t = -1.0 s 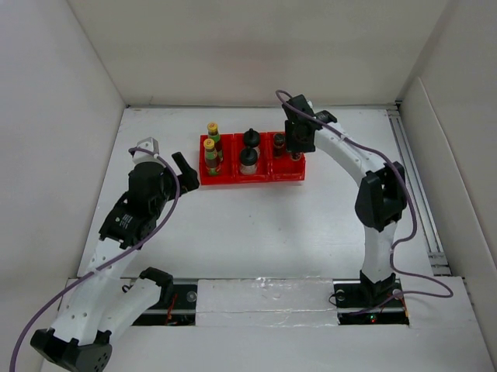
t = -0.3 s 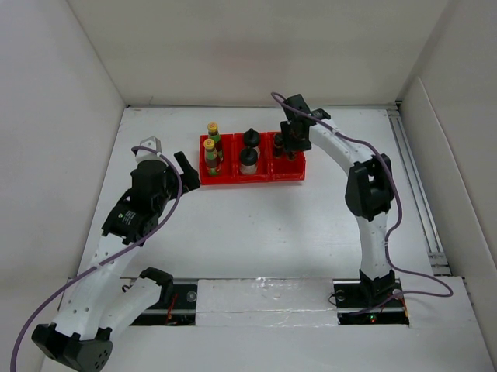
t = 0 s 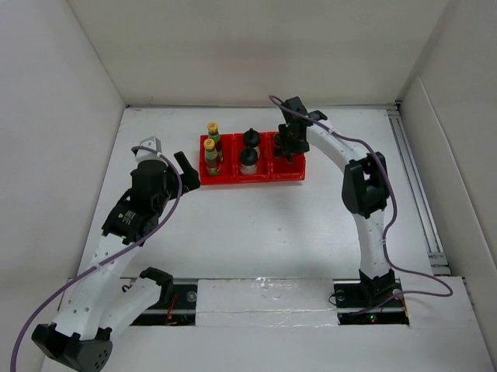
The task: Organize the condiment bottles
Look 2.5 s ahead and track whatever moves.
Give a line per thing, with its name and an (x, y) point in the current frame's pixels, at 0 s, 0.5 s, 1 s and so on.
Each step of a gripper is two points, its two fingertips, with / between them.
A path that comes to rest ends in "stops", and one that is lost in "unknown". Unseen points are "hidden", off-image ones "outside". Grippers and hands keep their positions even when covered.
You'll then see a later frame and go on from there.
robot's left gripper: (168, 181)/(195, 172) (168, 181)/(195, 172) (168, 181)/(195, 171) (160, 183)/(186, 171) (130, 184)/(157, 168) (90, 202)/(115, 182)
robot's right gripper: (288, 153)/(299, 151) (285, 153)/(300, 151) (288, 141)/(306, 139) (307, 161)/(331, 157) (357, 185)/(390, 183) (398, 197)/(431, 198)

